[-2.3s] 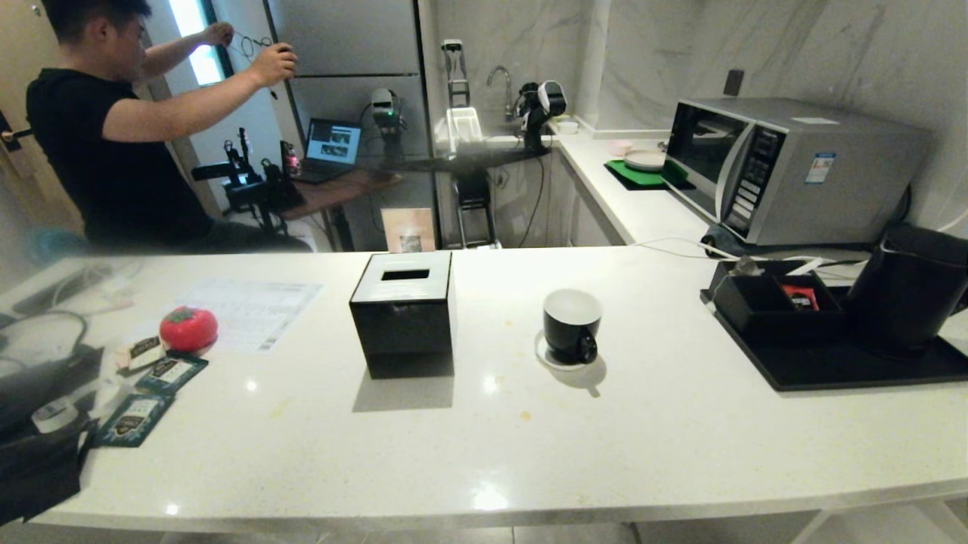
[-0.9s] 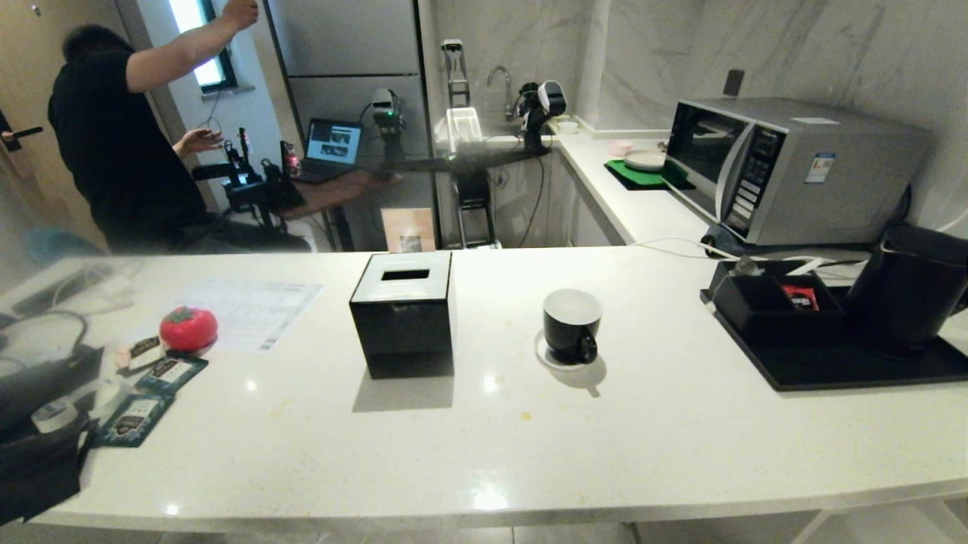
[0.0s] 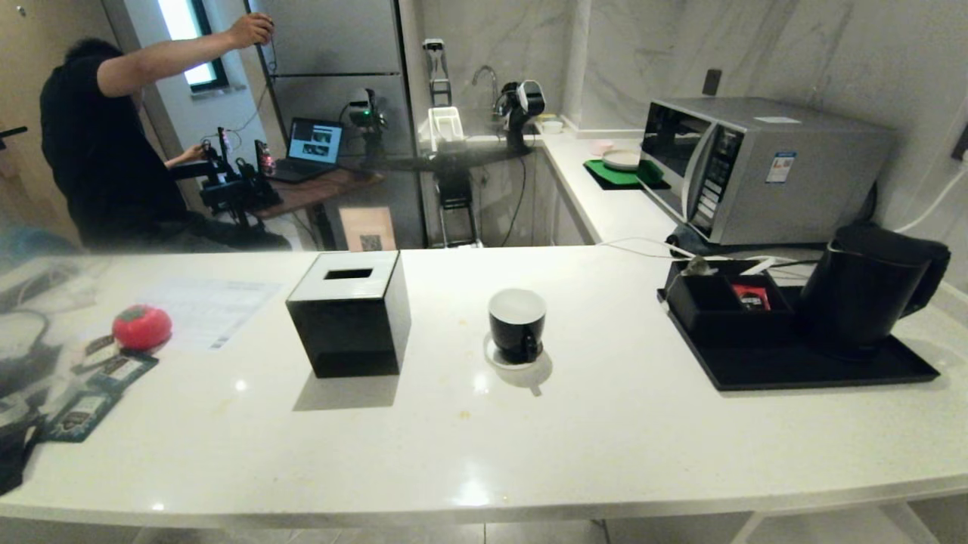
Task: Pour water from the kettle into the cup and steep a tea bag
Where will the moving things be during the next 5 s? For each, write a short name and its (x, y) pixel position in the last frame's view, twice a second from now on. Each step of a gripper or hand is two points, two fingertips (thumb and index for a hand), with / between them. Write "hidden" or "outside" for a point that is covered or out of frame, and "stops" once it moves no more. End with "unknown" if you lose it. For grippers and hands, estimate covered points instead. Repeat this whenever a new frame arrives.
black electric kettle: (865, 290) (810, 290) (793, 289) (782, 289) stops
person's right hand: (265, 26)/(272, 21) (249, 78)/(257, 82) (248, 99)/(256, 103) (248, 120)/(256, 124) (249, 148)/(259, 152) (248, 161)/(261, 165) (251, 163)/(263, 167) (253, 165)/(266, 170) stops
person's left hand: (203, 154)/(210, 148) (181, 156)/(189, 151) outside outside outside outside outside outside outside outside outside
robot's right gripper: outside outside outside outside outside outside outside outside outside (926, 357)/(928, 357) (865, 338)/(902, 342)

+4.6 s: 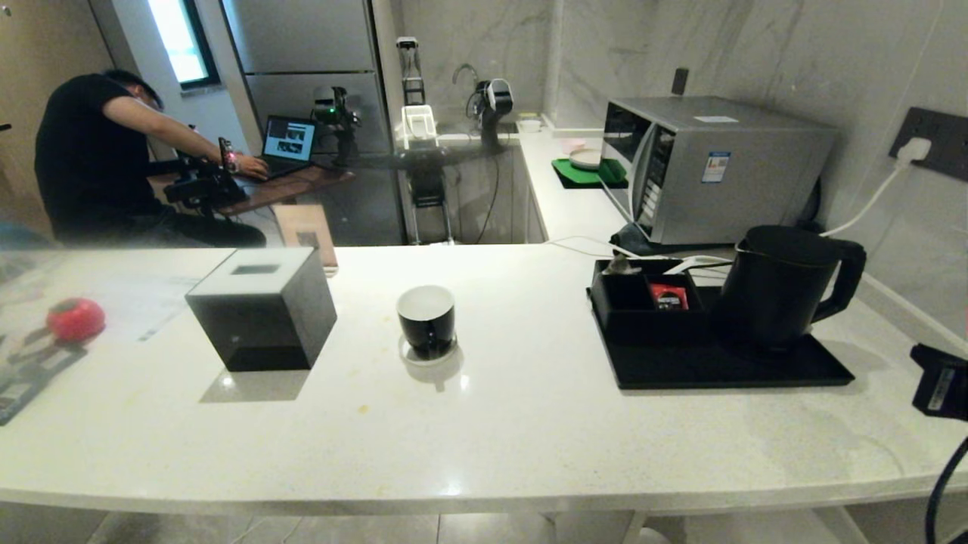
robot's right gripper: (913, 353)/(915, 354) (858, 336)/(904, 340) (851, 307)/(925, 316) (838, 294)/(920, 303) (828, 286)/(909, 294) (825, 278)/(905, 289) (827, 269)/(906, 279) (825, 261)/(902, 272) (821, 256)/(895, 266) (823, 257)/(877, 263) (843, 257)/(859, 259)

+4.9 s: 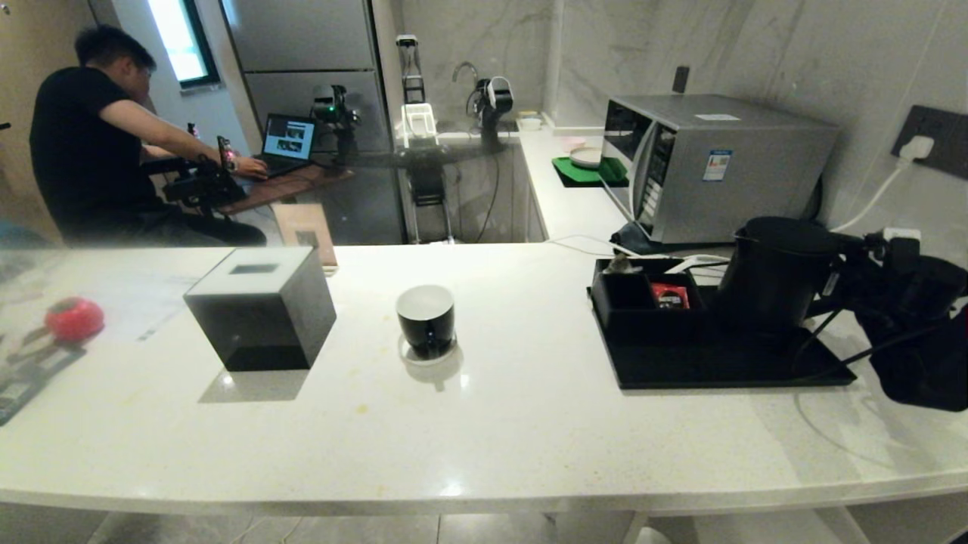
black electric kettle: (780, 277) (785, 278) (789, 280) (793, 281) (796, 280) (797, 280) (808, 288) (822, 301) stops
person's right hand: (254, 168)/(268, 174) (254, 168)/(268, 174) (254, 168)/(268, 174) (254, 168)/(268, 174) (254, 168)/(268, 174) (254, 168)/(268, 174) (254, 167)/(268, 173) (251, 157)/(265, 156) (254, 161)/(267, 157) (260, 173)/(273, 170) (266, 186)/(278, 184)
robot's right gripper: (839, 257)/(862, 260) (845, 255)/(862, 257) (854, 251)/(871, 253) (862, 255)/(880, 257) (860, 253)/(878, 257) (869, 250)/(888, 253) (884, 255)/(904, 258) (899, 266)/(920, 270) (902, 261)/(924, 264) stops

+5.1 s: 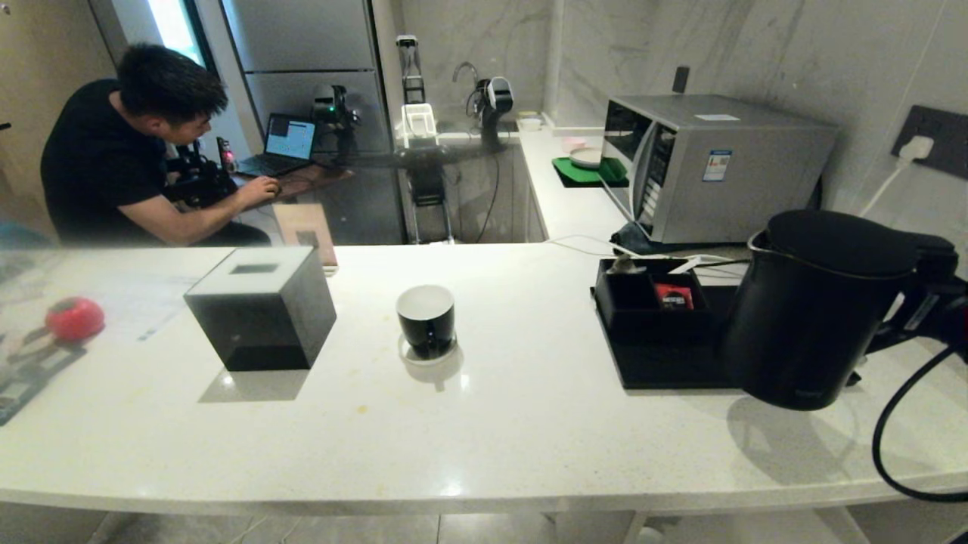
black electric kettle: (818, 307) (812, 313) (809, 313) (807, 313) (803, 318) (799, 319) (799, 319) (800, 320) (799, 317) (793, 312) (785, 299)
person's right hand: (268, 189)/(280, 187) (269, 189)/(281, 189) (269, 190)/(283, 189) (270, 189)/(283, 189) (288, 189)/(300, 188) (309, 189)/(322, 187) (333, 189)/(345, 187) (340, 189)/(352, 187) stops
robot's right gripper: (897, 263)/(919, 266) (890, 269)/(911, 271) (886, 269)/(907, 272) (884, 269)/(905, 272) (880, 271)/(901, 273) (879, 273)/(900, 275) (880, 273)/(901, 276) (880, 274)/(901, 276) (879, 270)/(900, 272) (875, 265)/(896, 267) (862, 252)/(882, 253)

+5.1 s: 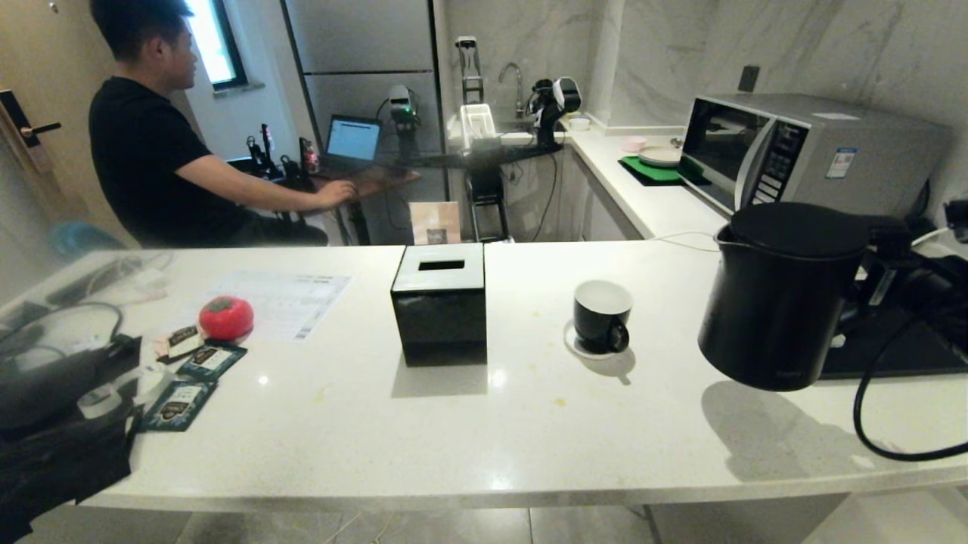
black electric kettle: (782, 295) (773, 289) (750, 281) (734, 286) (717, 287) (712, 284) (706, 281) (701, 278) (695, 277) stops
robot's right gripper: (860, 245)/(880, 246) (839, 234)/(859, 234) (808, 227)/(826, 225) (784, 229)/(801, 225) (759, 228)/(775, 222) (753, 225)/(768, 218) (754, 218)/(769, 210) (735, 214)/(749, 205) (724, 209)/(737, 200) (715, 210)/(728, 200) (713, 210)/(726, 200)

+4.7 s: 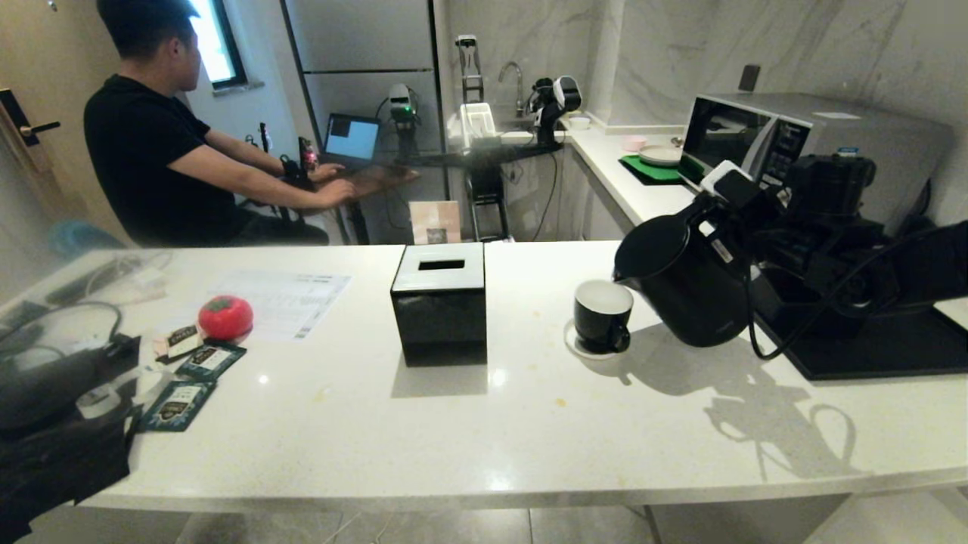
robot's right gripper: (714, 210)/(727, 200) (714, 208)/(726, 197) (714, 204)/(726, 193) (713, 201)/(725, 189) (714, 194)/(725, 182) stops

